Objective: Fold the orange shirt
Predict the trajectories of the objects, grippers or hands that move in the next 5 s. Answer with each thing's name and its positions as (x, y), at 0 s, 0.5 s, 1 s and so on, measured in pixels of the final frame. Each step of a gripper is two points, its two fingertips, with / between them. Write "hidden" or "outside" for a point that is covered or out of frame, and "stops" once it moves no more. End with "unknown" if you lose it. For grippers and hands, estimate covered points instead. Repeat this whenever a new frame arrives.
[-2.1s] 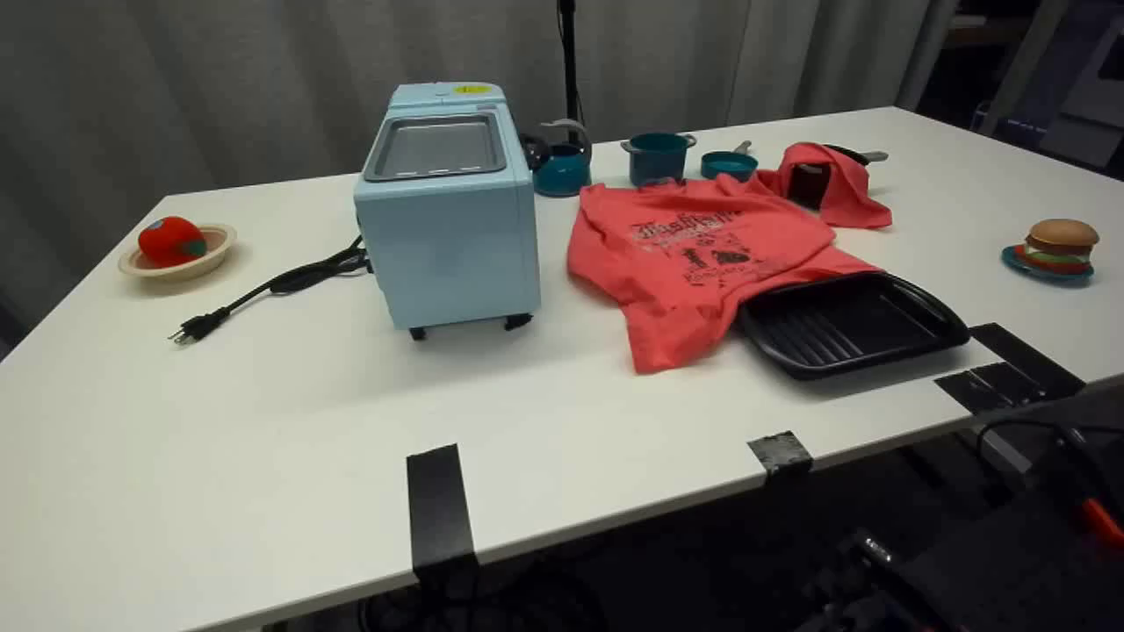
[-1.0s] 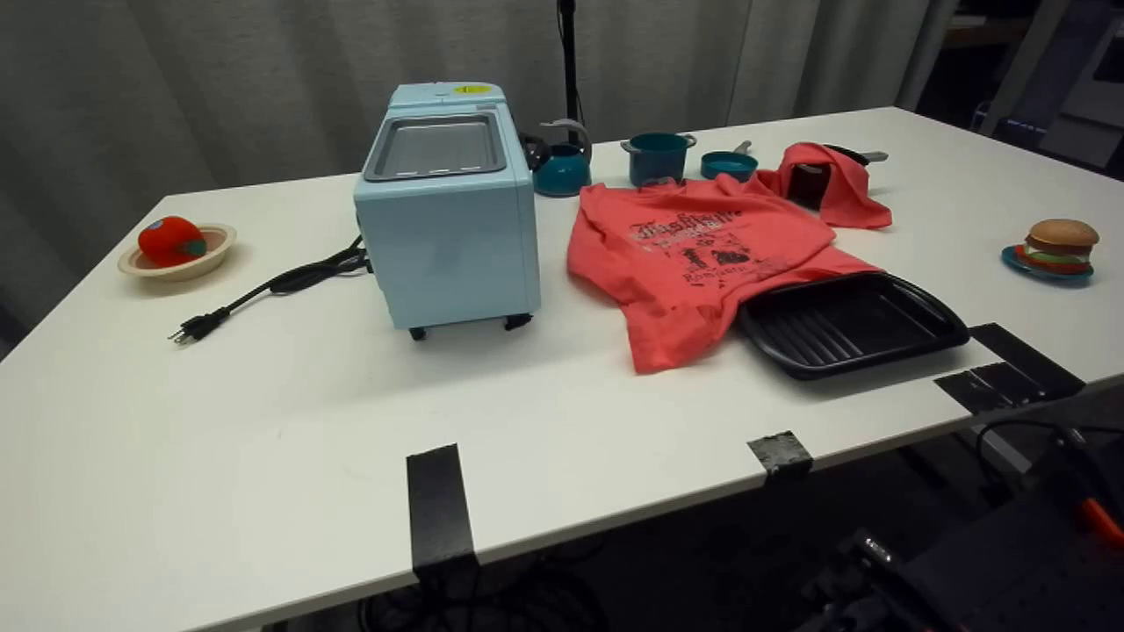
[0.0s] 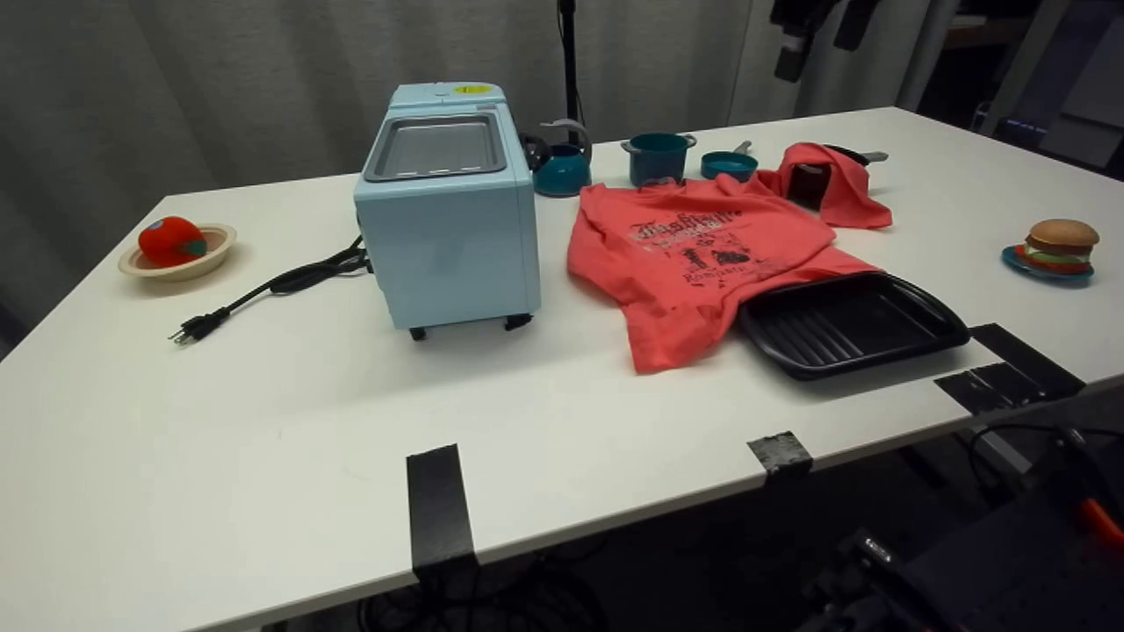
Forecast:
gripper: (842, 47)/(789, 77) (737, 103)/(690, 137) (715, 117)/(669, 153) (714, 139)/(670, 175) (686, 212)/(641, 245) (654, 270)/(611, 303) (644, 312)/(604, 345) (645, 328)/(606, 363) (645, 331)/(614, 359) (638, 335)/(630, 342) (637, 334)/(634, 336)

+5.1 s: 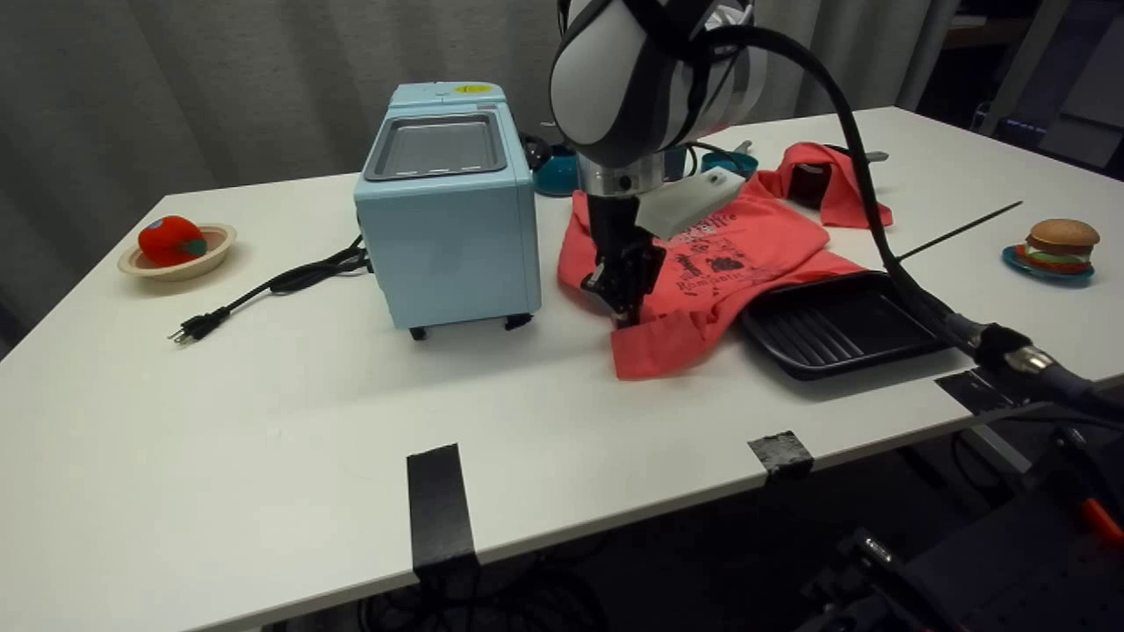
gripper: (631, 332)/(628, 333) (609, 271)/(606, 272) (629, 280)/(605, 290) (654, 313)/(605, 340) (666, 350)/(621, 383) (654, 357)/(627, 378) (639, 357)/(636, 360) (625, 319)/(622, 321) (642, 219)/(639, 220) (696, 169)/(692, 170) (733, 144)/(729, 145)

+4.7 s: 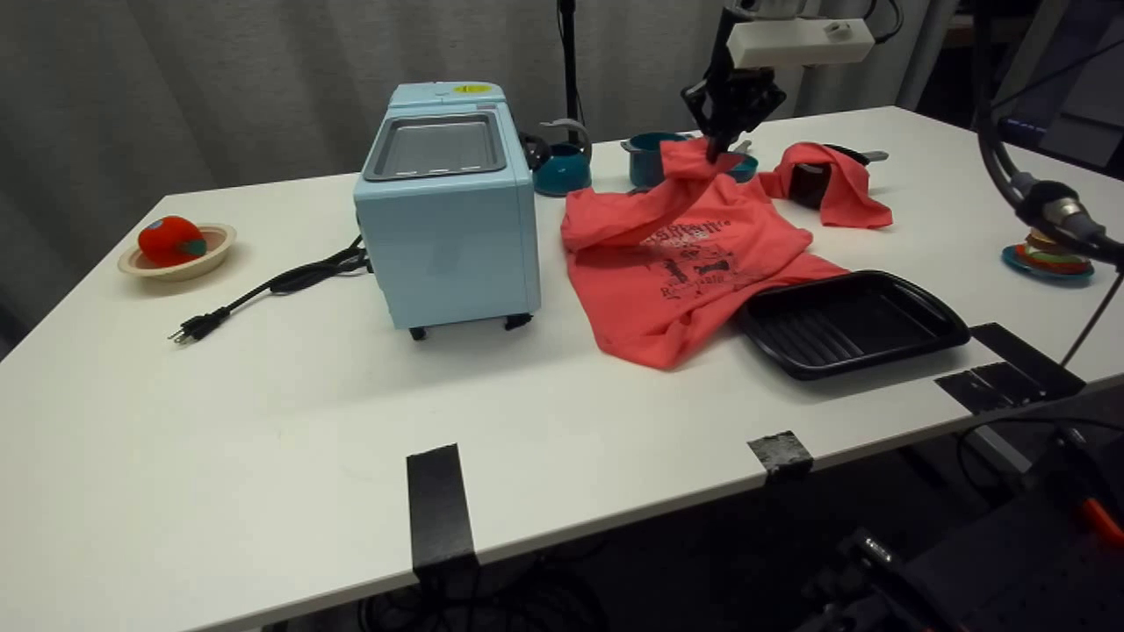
gripper: (717, 159)/(713, 159) (743, 127)/(738, 127) (746, 118)/(723, 118) (761, 122)/(705, 123) (788, 157)/(726, 160) (842, 180)/(777, 184) (882, 171)/(815, 178) (890, 164)/(824, 171) (889, 163)/(823, 171) (877, 174)/(814, 181) (863, 182)/(802, 190)

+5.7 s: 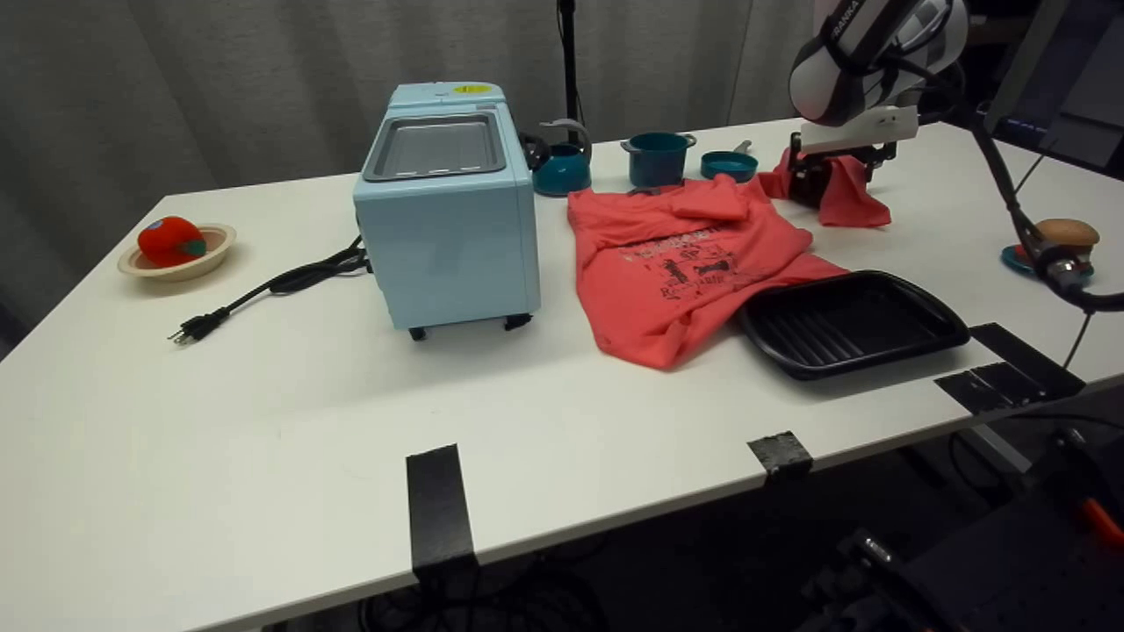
gripper: (865, 178)/(809, 185) (838, 189)/(812, 192) (825, 187)/(824, 187) (833, 142)/(831, 142) (751, 130)/(749, 130) (668, 139)/(667, 139) (639, 123)/(620, 115) (678, 106)/(631, 82) (750, 112)/(696, 91) (804, 109)/(747, 93) (806, 107)/(749, 91)

